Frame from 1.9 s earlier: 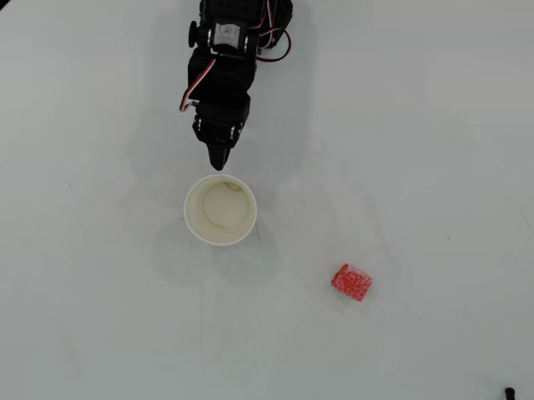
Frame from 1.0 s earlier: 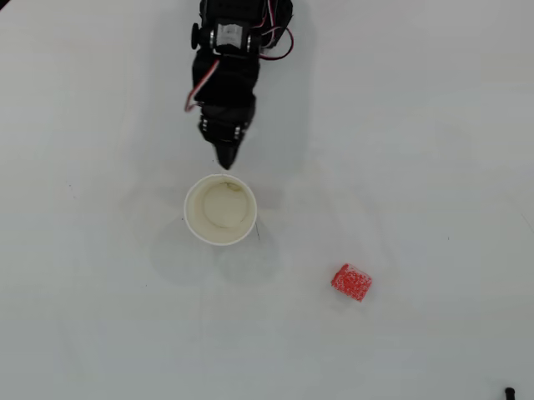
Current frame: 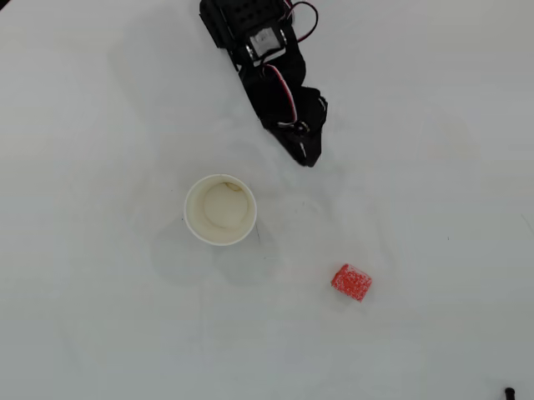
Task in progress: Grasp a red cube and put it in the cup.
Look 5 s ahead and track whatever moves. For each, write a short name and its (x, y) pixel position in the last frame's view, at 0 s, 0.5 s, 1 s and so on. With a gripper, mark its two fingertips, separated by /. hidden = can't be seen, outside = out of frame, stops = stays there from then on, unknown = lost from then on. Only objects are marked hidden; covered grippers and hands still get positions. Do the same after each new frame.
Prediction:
black robot gripper: (306, 165)/(312, 165) (299, 191)/(307, 190) (304, 211)/(316, 207) (327, 223)/(345, 212) (343, 236)/(367, 220) (329, 259)/(359, 242) (315, 282)/(351, 263) (319, 284)/(357, 263) (323, 286)/(363, 263) (331, 289)/(371, 263) (341, 291)/(379, 264)

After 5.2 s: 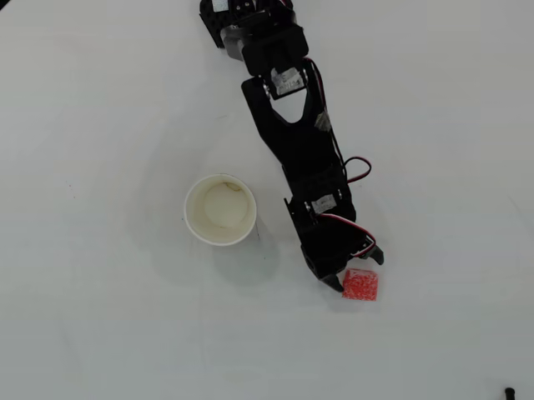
red cube: (360, 284) (362, 284) (362, 288) (361, 296) (360, 299) (358, 302) (355, 306) stops
black robot gripper: (343, 292)/(381, 264) (344, 288)/(383, 261) (342, 295)/(380, 269) (340, 307)/(378, 281) (336, 308)/(375, 283) (331, 310)/(370, 285) (326, 312)/(366, 288) (322, 313)/(363, 287) (322, 316)/(369, 287) (320, 315)/(367, 286) (313, 314)/(359, 285)

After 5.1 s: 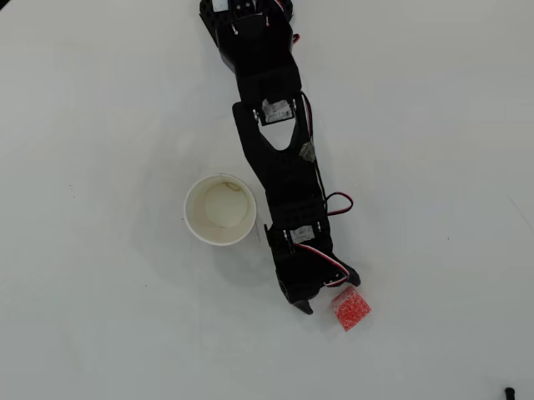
red cube: (351, 308) (351, 309) (340, 315) (334, 312) (330, 285) (340, 259) (332, 243) (301, 237) (270, 226) (245, 219) (221, 212)
black robot gripper: (311, 313)/(358, 285) (324, 319)/(370, 290) (326, 322)/(353, 304) (320, 318)/(346, 302) (315, 288)/(345, 275) (324, 264)/(356, 248) (314, 249)/(349, 235) (282, 242)/(321, 233) (252, 227)/(294, 224) (233, 217)/(279, 216) (213, 206)/(264, 208)

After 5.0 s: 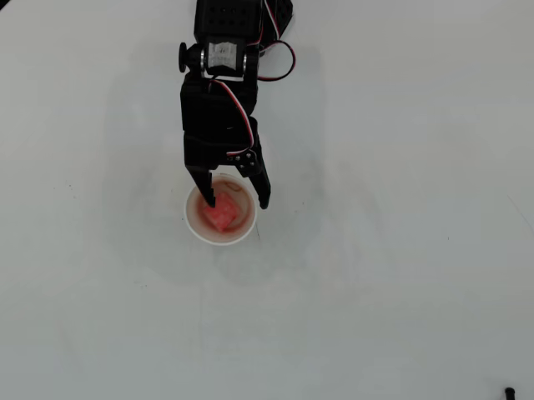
black robot gripper: (213, 206)/(264, 208) (202, 184)/(249, 193) (186, 164)/(213, 179) (199, 156)/(205, 157) (204, 144)/(207, 143) (216, 137)/(219, 137) (228, 135)/(230, 135) (230, 139)/(232, 139) (229, 146)/(231, 146) (227, 171)/(229, 170) (227, 171)/(229, 170)

